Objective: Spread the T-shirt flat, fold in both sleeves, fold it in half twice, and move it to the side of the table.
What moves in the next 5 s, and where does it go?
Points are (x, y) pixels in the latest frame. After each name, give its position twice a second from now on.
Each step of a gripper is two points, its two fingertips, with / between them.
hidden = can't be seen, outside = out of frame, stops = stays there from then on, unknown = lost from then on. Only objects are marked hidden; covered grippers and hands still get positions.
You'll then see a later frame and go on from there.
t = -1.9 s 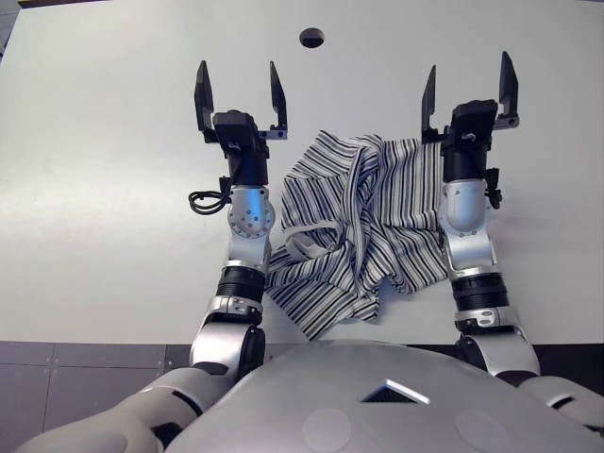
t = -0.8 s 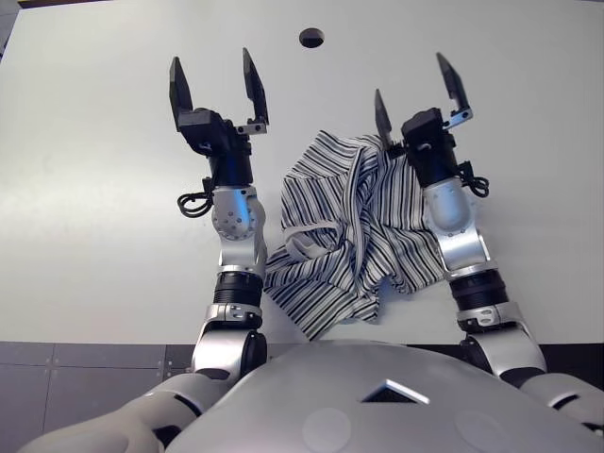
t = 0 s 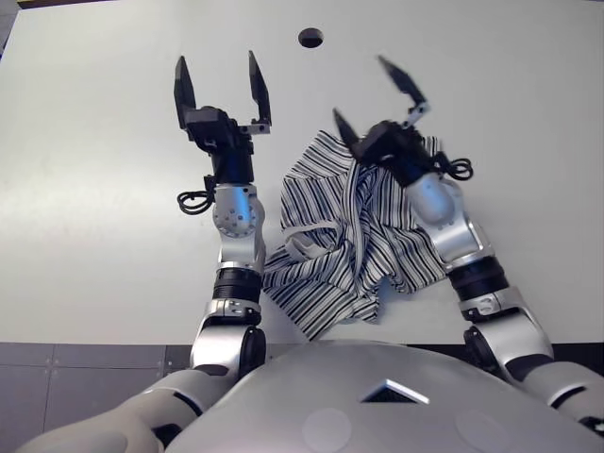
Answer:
black and white striped T-shirt: (363, 226) (361, 225) (398, 169) (396, 165) (354, 159) (338, 157) (338, 157) (328, 175) (327, 181) (327, 187) (327, 189)
left gripper: (182, 56)/(251, 50) (168, 37)/(239, 26) (177, 35)/(245, 36) (254, 48)/(294, 93) (239, 54)/(251, 97) (207, 14)/(255, 44) (347, 175)/(341, 216) (280, 184)/(278, 227) (203, 134)/(219, 180) (126, 84)/(159, 134) (160, 84)/(175, 131)
right gripper: (334, 109)/(379, 56) (312, 162)/(305, 121) (438, 84)/(474, 51) (447, 67)/(504, 33) (410, 71)/(469, 14) (387, 76)/(446, 10) (400, 25)/(484, 1) (388, 45)/(449, 0) (384, 48)/(441, 0) (380, 51)/(434, 0) (371, 60)/(431, 0)

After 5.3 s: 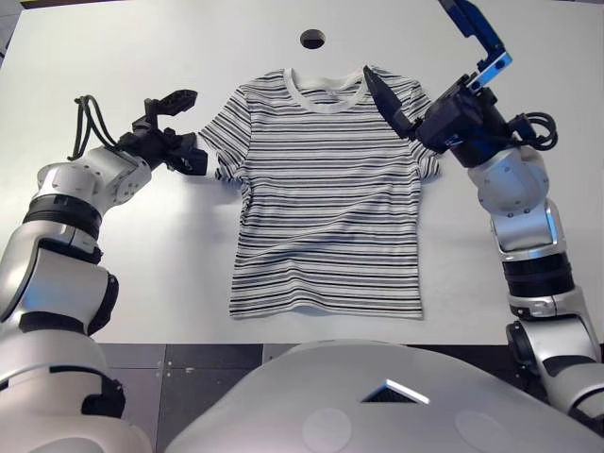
left gripper: (197, 93)/(196, 135) (216, 93)/(209, 132) (217, 117)/(211, 136) (226, 120)/(222, 130) (254, 117)/(251, 126) (278, 110)/(279, 122) (255, 75)/(265, 106) (254, 70)/(266, 100) stops
right gripper: (365, 66)/(429, 0) (363, 74)/(421, 0) (367, 70)/(428, 0) (383, 73)/(446, 2) (411, 84)/(472, 22) (446, 99)/(499, 49) (480, 113)/(512, 68) (460, 122)/(474, 82) (444, 129)/(442, 99) (443, 120)/(442, 108) (420, 116)/(420, 109)

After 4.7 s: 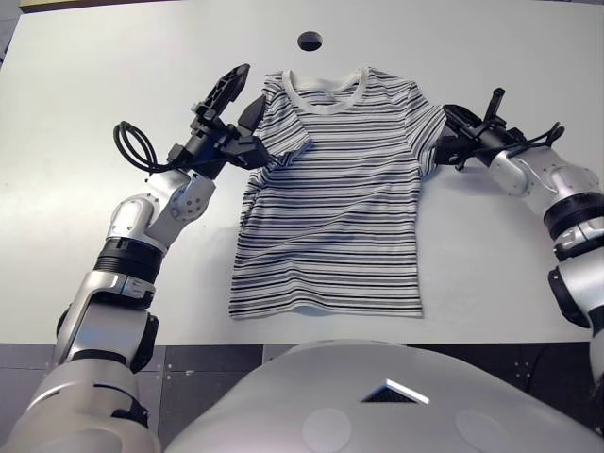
black and white striped T-shirt: (333, 193) (327, 195) (327, 197) (327, 199) (327, 200) (327, 200) (328, 200) (331, 191) (332, 151) (329, 130) (329, 130)
left gripper: (249, 64)/(265, 95) (250, 70)/(266, 99) (235, 132)/(247, 161) (221, 195)/(228, 223) (206, 258)/(210, 285) (235, 269)/(232, 288) (255, 281)/(249, 292) (258, 260)/(254, 266) (247, 143)/(247, 150) (228, 95)/(233, 98) (201, 96)/(223, 83)
right gripper: (444, 114)/(444, 106) (405, 117)/(404, 110) (417, 170)/(415, 155) (430, 222)/(425, 200) (443, 275)/(436, 245) (417, 293)/(407, 271) (400, 303)/(391, 290) (403, 269)/(399, 263) (414, 136)/(413, 128) (399, 73)/(402, 62) (361, 107)/(373, 74)

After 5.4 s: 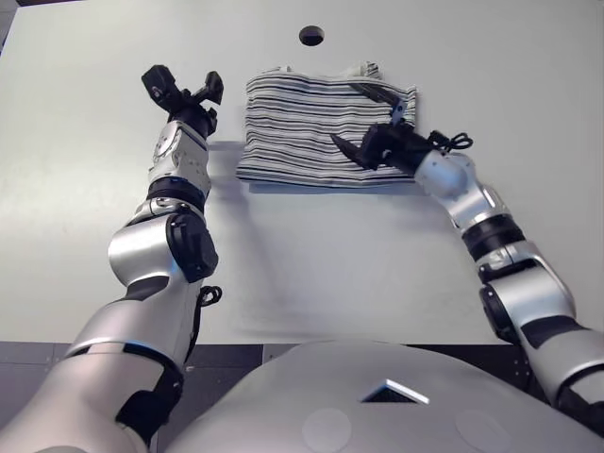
black and white striped T-shirt: (328, 129) (328, 129) (327, 156) (325, 177) (339, 171) (407, 144) (384, 158) (329, 189) (336, 175) (338, 172) (338, 171)
left gripper: (179, 97)/(214, 72) (156, 118)/(187, 88) (101, 120)/(135, 86) (62, 120)/(99, 85) (84, 114)/(121, 80) (99, 101)/(139, 69) (104, 95)/(146, 65) (110, 84)/(158, 60) (64, 68)/(151, 98) (234, 182)/(255, 225) (288, 214)/(288, 247)
right gripper: (330, 134)/(349, 84) (379, 147)/(391, 100) (301, 216)/(294, 177) (252, 245)/(233, 211) (326, 134)/(327, 93) (413, 99)/(437, 59) (378, 130)/(397, 85) (317, 210)/(313, 176) (343, 150)/(364, 91) (411, 173)/(412, 133) (418, 188)/(412, 161)

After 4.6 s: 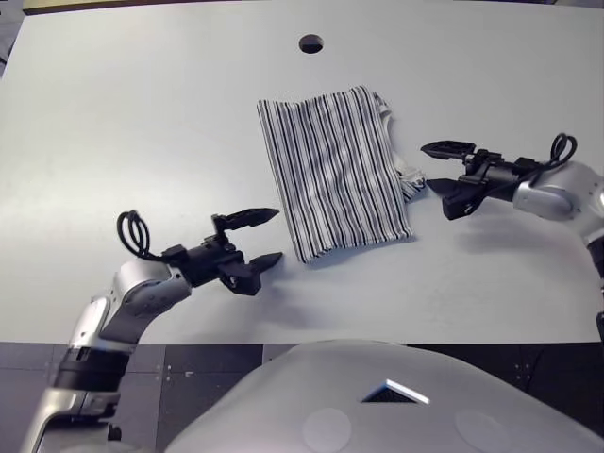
black and white striped T-shirt: (338, 172) (338, 171) (338, 170) (339, 169) (337, 169) (336, 165) (339, 143) (340, 141) (346, 130) (471, 128) (553, 133)
left gripper: (279, 211)/(282, 254) (290, 214)/(289, 246) (301, 217)/(297, 237) (311, 220)/(304, 229) (293, 210)/(287, 218) (278, 190)/(275, 197) (282, 127)/(284, 133) (231, 111)/(258, 115) (197, 108)/(243, 106) (176, 123)/(226, 110) (147, 107)/(209, 88)
right gripper: (426, 182)/(421, 148) (416, 190)/(410, 164) (406, 197)/(400, 180) (395, 205)/(389, 196) (394, 198)/(389, 191) (393, 180)/(388, 173) (388, 118)/(385, 111) (357, 94)/(371, 65) (339, 97)/(366, 59) (476, 118)/(510, 99) (515, 48)/(564, 45)

